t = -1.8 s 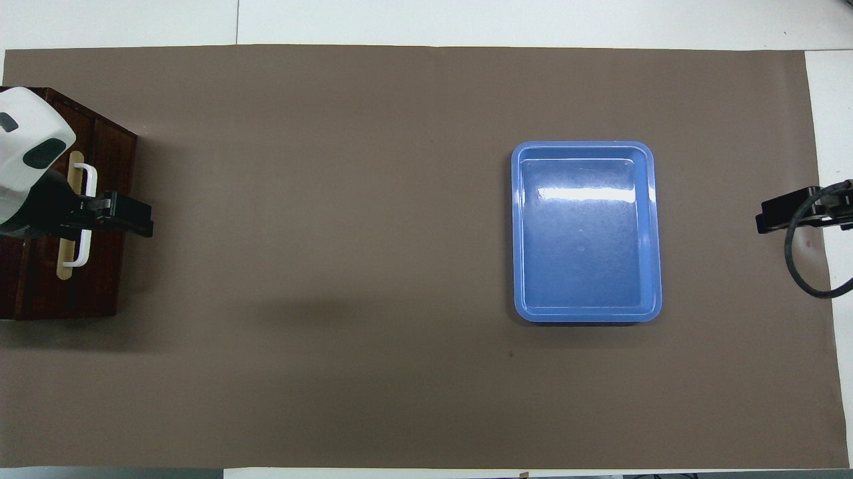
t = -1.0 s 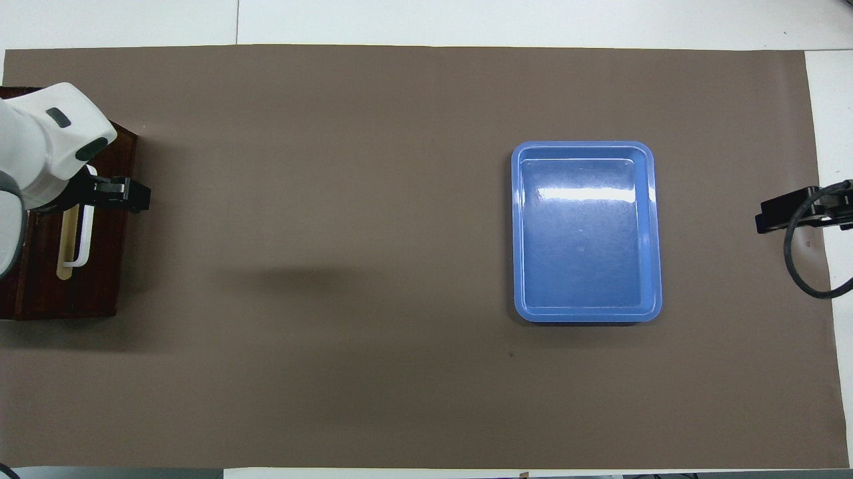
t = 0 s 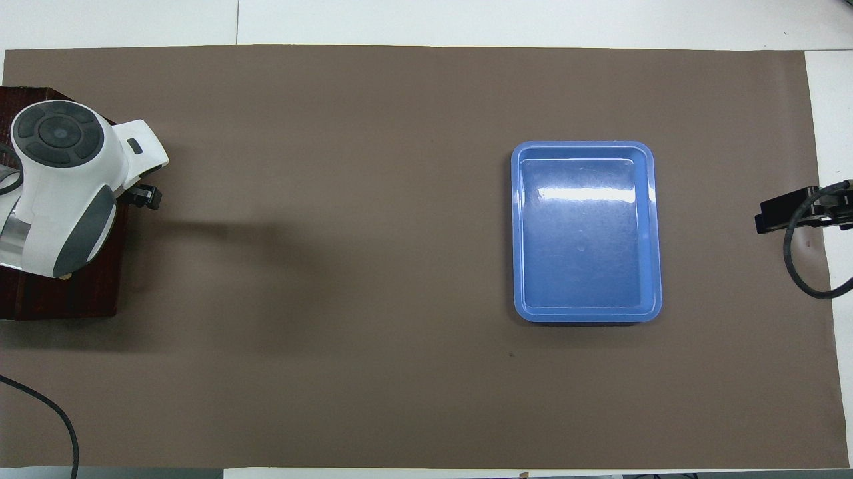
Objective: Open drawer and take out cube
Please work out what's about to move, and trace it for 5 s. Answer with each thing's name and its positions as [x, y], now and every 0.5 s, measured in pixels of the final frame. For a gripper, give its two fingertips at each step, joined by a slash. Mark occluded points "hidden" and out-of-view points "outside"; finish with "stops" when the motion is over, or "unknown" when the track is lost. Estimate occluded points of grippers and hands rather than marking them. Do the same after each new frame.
wooden drawer with white handle: [35, 209] [35, 209] [40, 209] [68, 209] [90, 209] [100, 209] stops
robot's left gripper: [138, 198]/[76, 182] [142, 201]/[82, 186] [153, 203]/[95, 187] [190, 204]/[137, 183] [223, 209]/[171, 187] [225, 209]/[173, 187] [205, 187]/[144, 164] [131, 162]/[62, 168] [112, 165]/[68, 213] [83, 172]/[64, 230] [85, 179]/[72, 235]
robot's right gripper: [841, 220]/[763, 223] [836, 216]/[760, 219] [834, 214]/[759, 221] [834, 214]/[759, 221] [835, 214]/[759, 221] [837, 215]/[761, 221] [838, 216]/[762, 221] [830, 224]/[755, 226] [827, 229]/[753, 231] [822, 236]/[748, 236] [815, 240]/[742, 240]

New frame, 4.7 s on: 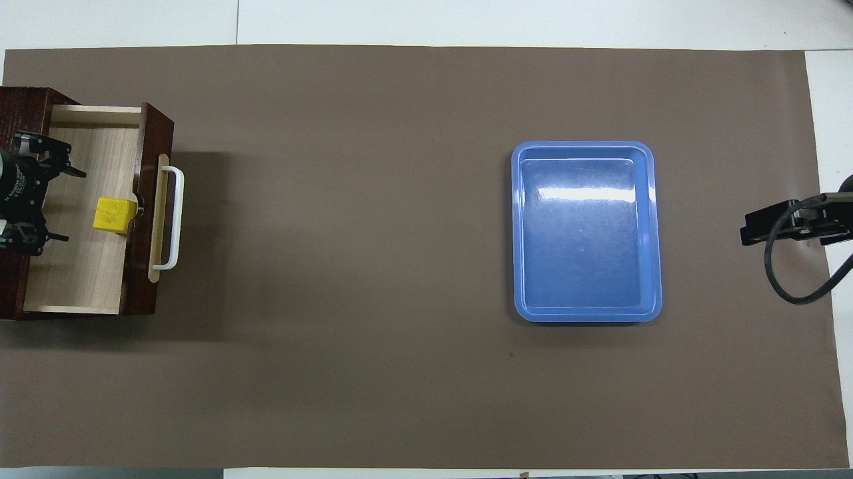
yellow cube: [115, 216] [115, 216] [115, 216] [115, 216] [115, 210] [102, 191] [168, 180] [270, 191] [288, 195] stops
robot's left gripper: [75, 175]/[60, 233] [86, 176]/[76, 232] [98, 175]/[90, 229] [108, 182]/[101, 234] [112, 195]/[107, 225] [89, 170]/[86, 203] [148, 151]/[144, 187] [263, 176]/[263, 211] [271, 176]/[273, 211] [278, 178]/[279, 213] [278, 178]/[280, 213]
robot's right gripper: [820, 236]/[746, 236] [808, 239]/[736, 239] [781, 253]/[713, 250] [782, 261]/[714, 258] [776, 259]/[708, 256] [728, 269]/[662, 253] [642, 290]/[586, 253] [510, 285]/[477, 232] [408, 270]/[397, 211] [351, 269]/[342, 211] [332, 242]/[329, 183]

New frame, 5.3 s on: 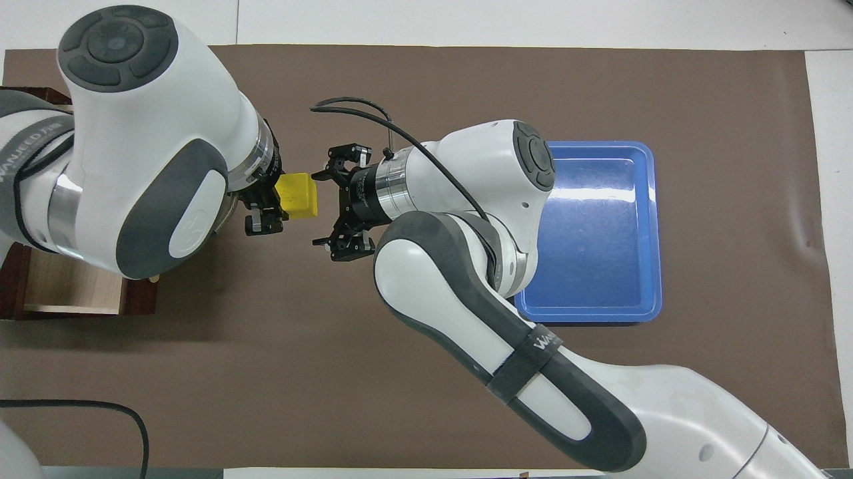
wooden drawer with white handle: [100, 209] [100, 209] [100, 209] [100, 209] [100, 209] [100, 209] [98, 210] [96, 212] [68, 210] [41, 209] [35, 209]
yellow cube: [296, 196] [300, 197] [301, 197] [301, 197] [300, 197] [308, 189] [417, 167] [531, 146] [545, 166] [550, 180] [551, 192]
robot's left gripper: [279, 179]/[280, 213] [283, 180]/[284, 215] [283, 180]/[284, 215] [283, 183]/[284, 218] [282, 172]/[284, 218] [266, 155]/[267, 215] [203, 167]/[192, 222] [161, 174]/[147, 227] [137, 171]/[123, 224] [73, 168]/[56, 221] [77, 163]/[57, 216]
robot's right gripper: [318, 239]/[317, 180] [312, 241]/[311, 181] [306, 242]/[304, 182] [305, 223]/[304, 184] [304, 221]/[303, 185] [315, 211]/[315, 175] [443, 151]/[444, 118] [530, 163]/[530, 134] [547, 187]/[544, 158] [549, 195]/[545, 168] [551, 208]/[548, 181]

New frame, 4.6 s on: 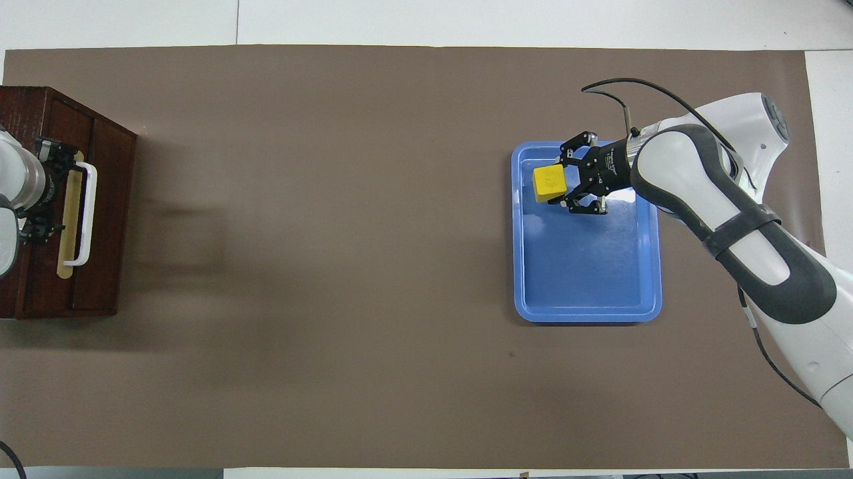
yellow cube: [550, 184] [552, 196] stops
robot's left gripper: [73, 168]/[56, 221] [87, 157]/[64, 210] [109, 155]/[61, 200] [118, 183]/[54, 205] [152, 185]/[89, 202] [130, 220]/[62, 224] [131, 221]/[63, 224] [129, 225]/[60, 227] stops
robot's right gripper: [550, 199]/[546, 172] [551, 211]/[548, 184] [549, 215]/[546, 188] [550, 222]/[544, 181] [557, 204]/[551, 156] [596, 191]/[580, 139] [647, 201]/[609, 152] [741, 211]/[674, 205] [768, 218]/[699, 221] [794, 235]/[722, 237] [801, 231]/[729, 234]

